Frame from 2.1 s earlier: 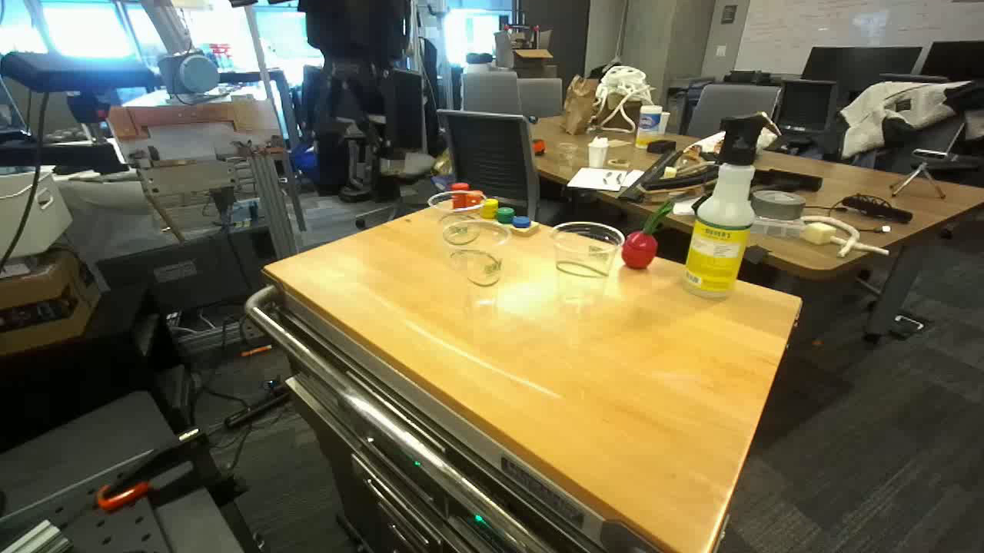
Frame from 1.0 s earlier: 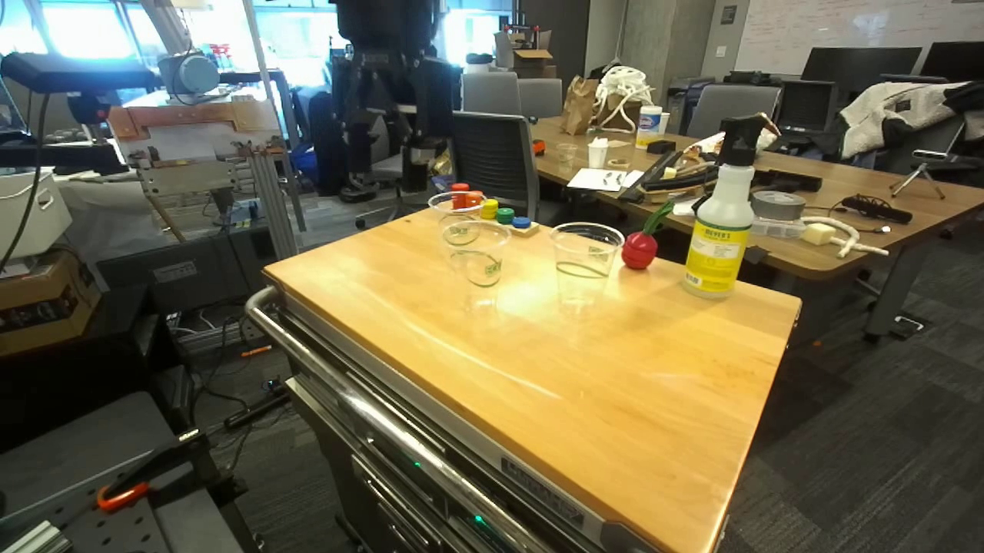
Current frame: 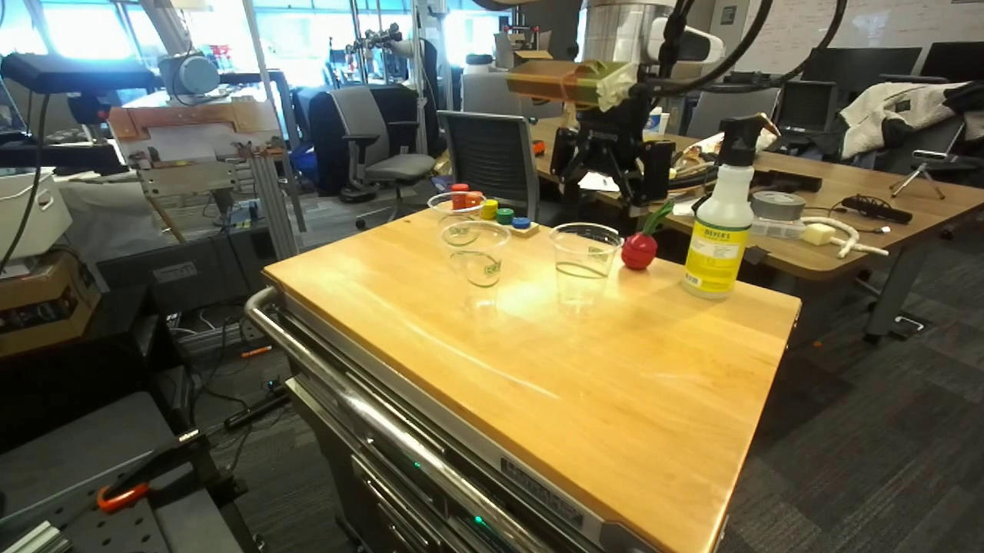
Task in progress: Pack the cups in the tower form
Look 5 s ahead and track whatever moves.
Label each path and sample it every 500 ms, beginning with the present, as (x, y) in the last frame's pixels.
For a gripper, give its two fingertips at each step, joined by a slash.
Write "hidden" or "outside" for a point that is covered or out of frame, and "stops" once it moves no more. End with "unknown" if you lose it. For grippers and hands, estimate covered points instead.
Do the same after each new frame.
clear plastic cup with green stripe: (584, 264) (584, 264) (582, 265) (578, 236) (572, 173) (562, 115) (508, 136) (473, 167) (464, 192) (463, 214) (464, 237)
gripper: (626, 236)/(572, 217) (653, 265)/(598, 243) (624, 282)/(600, 270) (603, 250)/(600, 248) (609, 192)/(606, 190) (585, 92)/(582, 89) (534, 114)/(531, 111) (491, 163)/(488, 160) (488, 186)/(485, 183) (485, 204)/(482, 201) (489, 222)/(486, 219)

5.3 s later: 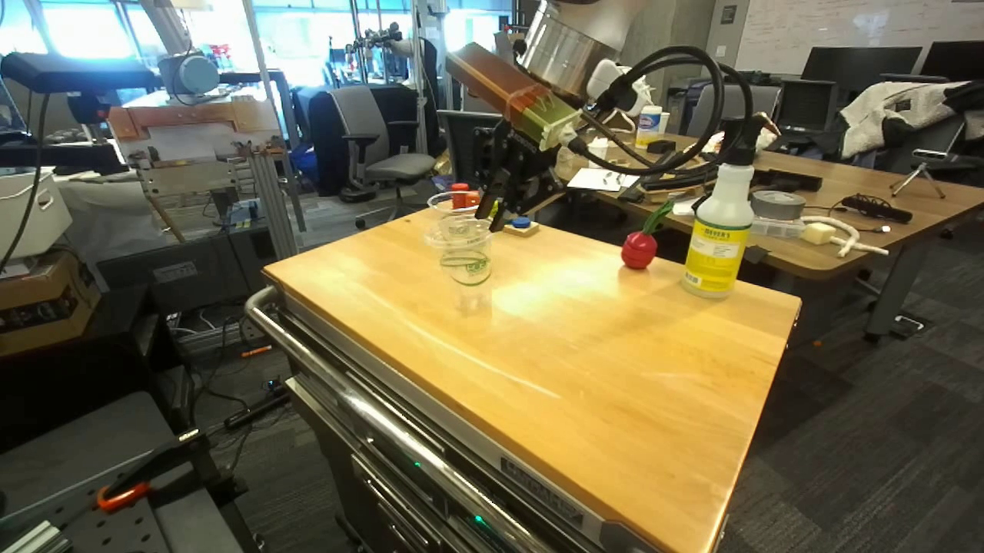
clear plastic cup with green stripe: (464, 252) (467, 257) (469, 260) (469, 260) (469, 260) (469, 260) (487, 258) (479, 265) (479, 207) (480, 145) (467, 144)
clear plastic cup with green logo: (467, 266) (468, 266) (469, 266) (469, 266) (469, 266) (469, 266) (487, 264) (479, 273) (479, 214) (480, 151) (468, 150)
gripper: (495, 234)/(482, 223) (530, 228)/(488, 196) (547, 243)/(491, 211) (529, 260)/(472, 231) (518, 269)/(464, 240) (519, 278)/(481, 258) (520, 269)/(512, 265) (502, 263)/(497, 260) (518, 171)/(514, 169) (507, 122)/(504, 120) (487, 139)/(484, 136)

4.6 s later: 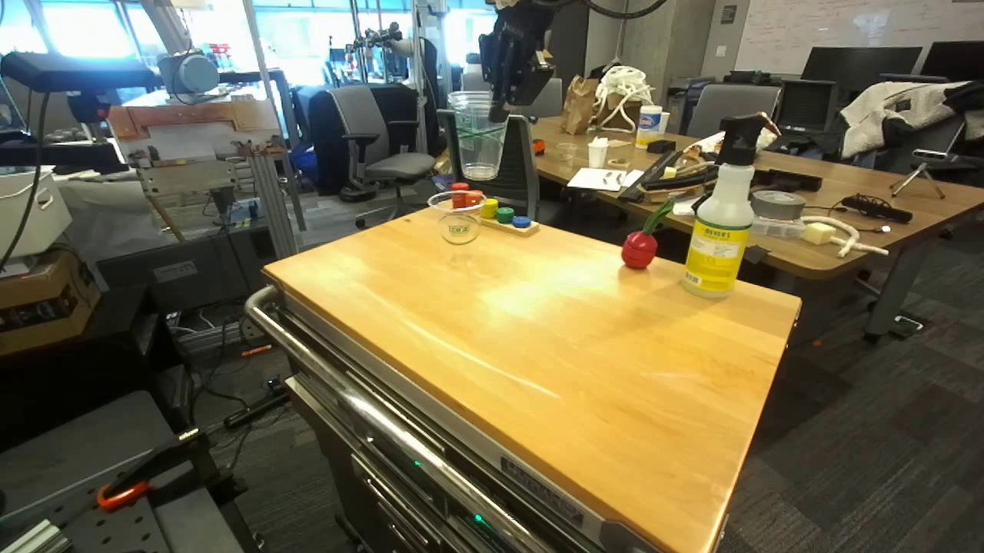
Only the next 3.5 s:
clear plastic cup with green stripe: (480, 132) (465, 145) (460, 151) (454, 169) (454, 190) (458, 214) stops
clear plastic cup with green logo: (480, 138) (467, 151) (461, 157) (455, 175) (454, 197) (458, 218) stops
gripper: (501, 126)/(498, 124) (486, 140)/(483, 138) (480, 147)/(477, 145) (472, 164)/(470, 162) (474, 183)/(471, 182) (490, 197)/(473, 190) (517, 179)/(472, 164) (582, 132)/(532, 122)

